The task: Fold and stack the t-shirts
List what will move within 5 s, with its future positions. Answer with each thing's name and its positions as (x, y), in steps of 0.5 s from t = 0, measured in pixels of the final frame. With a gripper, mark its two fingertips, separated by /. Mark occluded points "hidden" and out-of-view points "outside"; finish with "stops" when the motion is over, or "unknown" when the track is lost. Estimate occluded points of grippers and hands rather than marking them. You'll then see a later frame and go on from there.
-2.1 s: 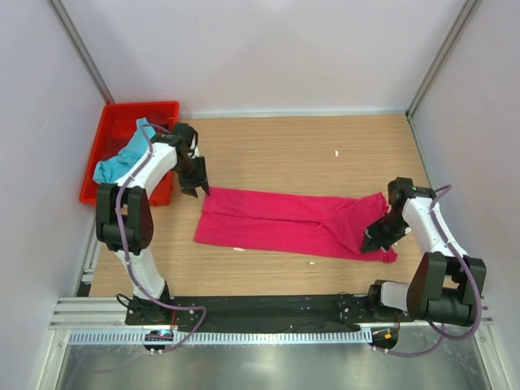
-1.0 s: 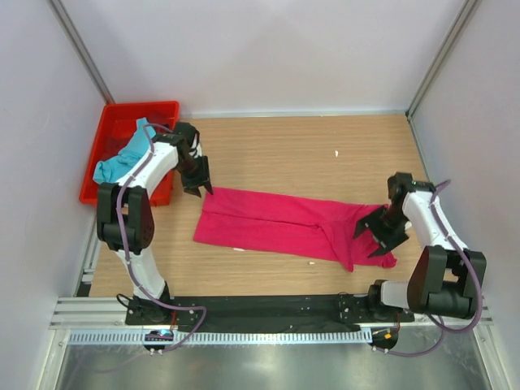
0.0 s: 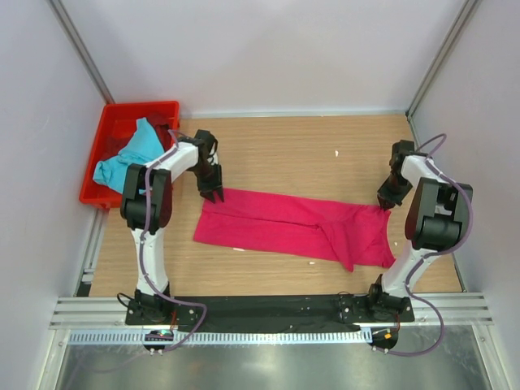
pink t-shirt: (296, 227) (297, 214) (298, 209) stops
robot's left gripper: (216, 202)/(223, 200) (214, 200)/(224, 198) (228, 188)/(241, 187) (253, 201)/(264, 201) (255, 201)/(266, 202) (255, 202)/(266, 202) (255, 202)/(266, 202) (256, 203)/(266, 204) stops
robot's right gripper: (384, 209)/(385, 210) (384, 181)/(389, 184) (372, 213)/(384, 224) (355, 236)/(363, 245) (362, 227)/(362, 227) (362, 190)/(362, 190) (362, 174)/(371, 182) (345, 200)/(350, 204) (343, 199)/(348, 204) (341, 198)/(341, 198) (340, 210)/(340, 210)

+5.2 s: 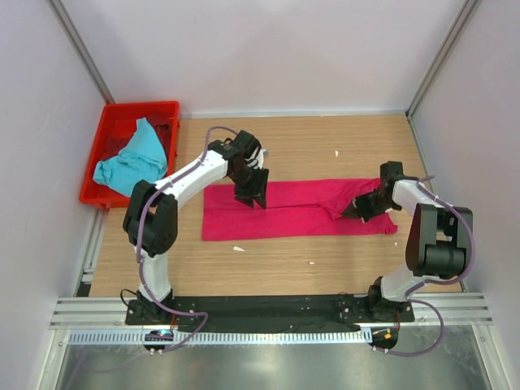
robot's left gripper: (255, 207)/(265, 207) (254, 210)/(265, 210) (255, 210)/(266, 210) (297, 205)/(311, 211) (328, 195)/(341, 202) (331, 191)/(347, 198) (335, 197)/(343, 200) (335, 199)/(339, 201) (329, 204)/(334, 207) (326, 209)/(331, 211) (316, 196)/(327, 200)
robot's right gripper: (342, 216)/(342, 216) (343, 222)/(343, 222) (332, 174)/(340, 186) (366, 186)/(374, 192) (365, 185)/(374, 190) (363, 185)/(371, 190) (358, 188)/(365, 192) (360, 189)/(360, 189) (367, 192)/(367, 192) (371, 203)/(371, 203) (362, 180)/(365, 181)

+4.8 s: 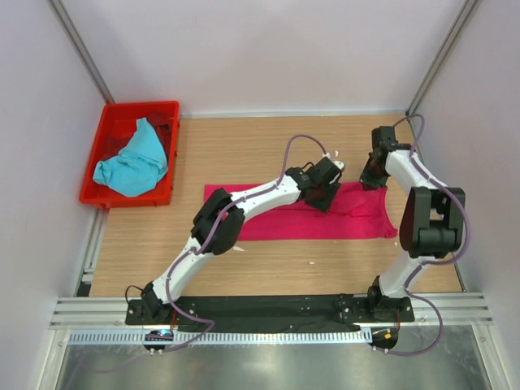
robot's left gripper: (320, 207)/(328, 210) (304, 196)/(320, 200) (325, 199)/(339, 202) (328, 202)/(330, 203) (326, 200)/(326, 201) (324, 204)/(325, 204) (323, 204)/(324, 204) (321, 202)/(321, 202) (315, 197)/(318, 198) (305, 198)/(315, 200) (324, 202)/(332, 203)
robot's right gripper: (366, 189)/(366, 189) (361, 175)/(376, 181) (365, 186)/(376, 192) (360, 192)/(367, 196) (360, 190)/(360, 190) (363, 201)/(363, 201) (363, 198)/(363, 198) (359, 186)/(359, 186) (361, 184)/(365, 186) (367, 180)/(380, 186) (361, 201)/(361, 201)

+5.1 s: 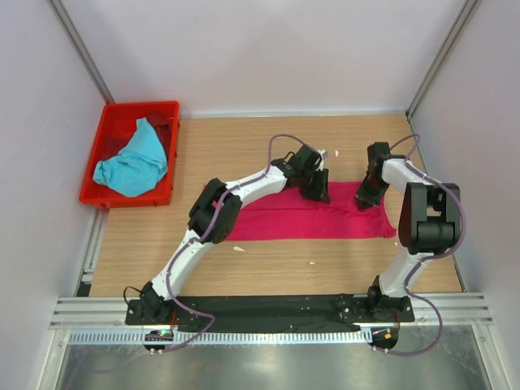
pink t-shirt: (297, 211) (297, 211) (297, 211) (295, 210) (286, 191) (286, 180) (291, 192) (299, 212) (291, 202) (287, 197) (287, 197)
robot's left gripper: (321, 201)/(329, 201) (318, 201)/(329, 201) (308, 171)/(323, 174) (260, 193)/(276, 195) (242, 195)/(263, 201) (251, 194)/(269, 202) (261, 226)/(280, 229) (282, 232)/(305, 232) (241, 203)/(263, 198) (240, 231)/(257, 227) (248, 253)/(259, 249)
robot's right gripper: (361, 208)/(361, 208) (364, 208)/(367, 210) (348, 188)/(367, 207) (335, 199)/(351, 218) (318, 145)/(340, 153) (327, 149)/(353, 156) (324, 169)/(351, 174) (307, 161)/(328, 164) (277, 148)/(297, 147) (282, 151)/(306, 149) (319, 239)/(333, 242)

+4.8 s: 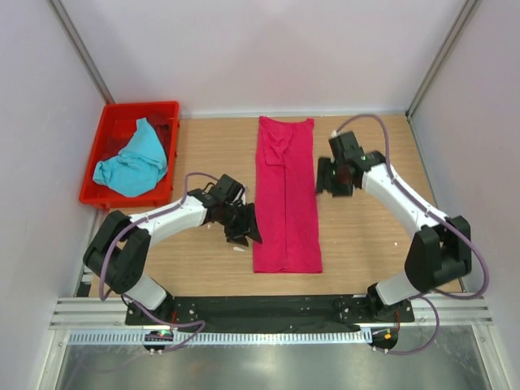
pink t-shirt: (287, 197) (287, 197) (287, 197) (288, 201) (288, 189) (288, 178) (288, 172) stops
robot's left gripper: (249, 244)/(261, 241) (247, 262)/(260, 258) (255, 266)/(265, 262) (261, 272)/(261, 272) (267, 233)/(267, 233) (262, 189)/(263, 189) (266, 182)/(266, 182) (266, 179)/(267, 179) (250, 177)/(261, 172) (276, 202)/(280, 201) (274, 209)/(277, 207)
robot's right gripper: (316, 193)/(332, 195) (318, 256)/(331, 261) (310, 256)/(322, 262) (318, 268)/(318, 268) (317, 241)/(317, 241) (311, 189)/(311, 189) (310, 185)/(310, 185) (314, 183)/(314, 183) (314, 165)/(327, 171) (292, 192)/(299, 193) (295, 195)/(303, 195)

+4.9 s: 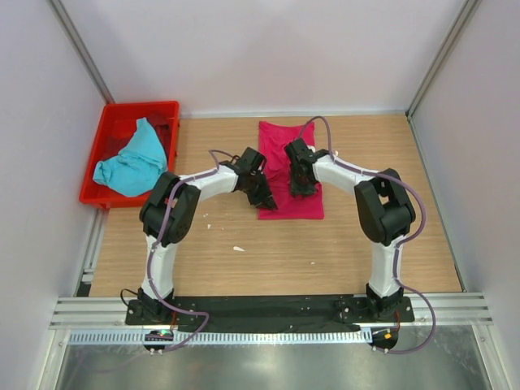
pink t-shirt: (289, 171) (289, 171) (288, 171) (286, 169) (285, 167) (284, 167) (284, 166) (283, 164) (282, 161) (280, 168) (275, 201)
robot's left gripper: (274, 208)/(276, 207) (272, 209)/(277, 206) (279, 180)/(281, 179) (278, 191)/(281, 189) (269, 164)/(274, 161) (259, 164)/(266, 161) (268, 171)/(269, 171) (258, 160)/(261, 158) (258, 161)/(264, 158) (255, 194)/(260, 192) (248, 251)/(257, 249)
robot's right gripper: (296, 195)/(303, 196) (281, 149)/(293, 149) (309, 173)/(320, 173) (308, 189)/(319, 191) (307, 193)/(318, 195) (301, 192)/(310, 194) (298, 197)/(298, 197) (304, 211)/(304, 211) (300, 188)/(302, 189) (294, 198)/(298, 200) (308, 239)/(315, 241)

